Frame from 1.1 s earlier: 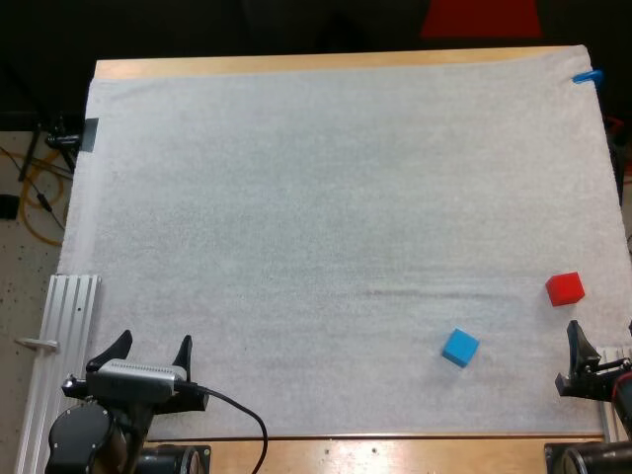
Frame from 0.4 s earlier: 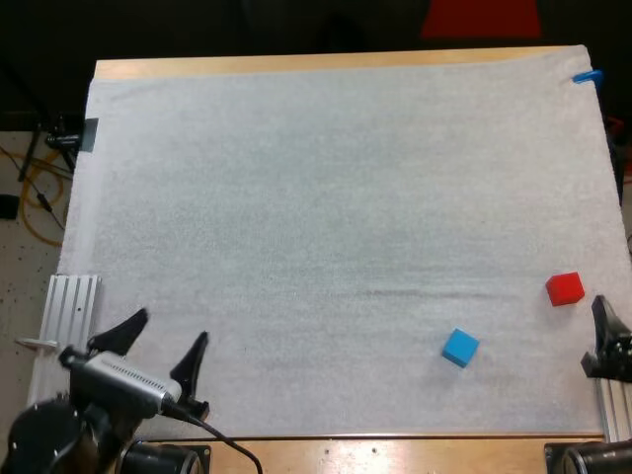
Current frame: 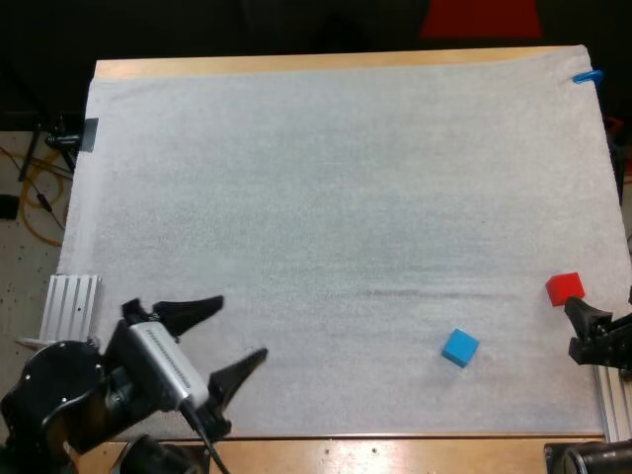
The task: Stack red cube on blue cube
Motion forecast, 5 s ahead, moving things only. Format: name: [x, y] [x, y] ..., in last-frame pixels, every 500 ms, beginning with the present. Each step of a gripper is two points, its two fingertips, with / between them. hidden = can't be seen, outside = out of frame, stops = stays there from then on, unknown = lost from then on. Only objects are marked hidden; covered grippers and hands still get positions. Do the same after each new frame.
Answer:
red cube: [565, 289] [565, 289] [565, 289] [566, 288] [568, 286] [530, 287] [464, 325] [462, 331] [461, 338] stops
robot's left gripper: [238, 352]/[236, 308] [260, 359]/[267, 316] [260, 359]/[267, 316] [260, 359]/[267, 316] [255, 370]/[265, 326] [250, 380]/[263, 335] [249, 384]/[263, 338] [249, 384]/[263, 338] [249, 384]/[263, 338] [244, 346]/[252, 303] [176, 240]/[161, 194]
robot's right gripper: [609, 323]/[602, 272] [607, 295]/[588, 242] [597, 272]/[580, 225] [576, 301]/[557, 259] [572, 292]/[561, 268] [539, 291]/[524, 265] [472, 329]/[454, 306] [467, 344]/[449, 321] [473, 345]/[447, 313] [465, 301]/[442, 265] [539, 230]/[528, 189]

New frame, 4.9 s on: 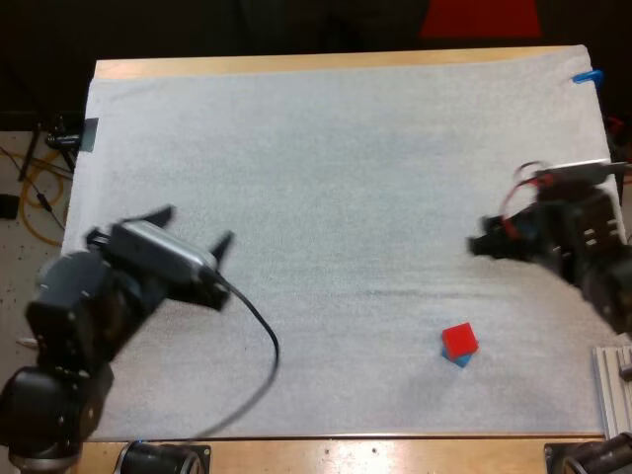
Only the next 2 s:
robot's left gripper: [199, 248]/[189, 202] [156, 268]/[135, 226] [150, 350]/[122, 329] [156, 352]/[130, 322] [167, 353]/[145, 319]
robot's right gripper: [513, 238]/[499, 198] outside outside outside [611, 344]/[615, 314]

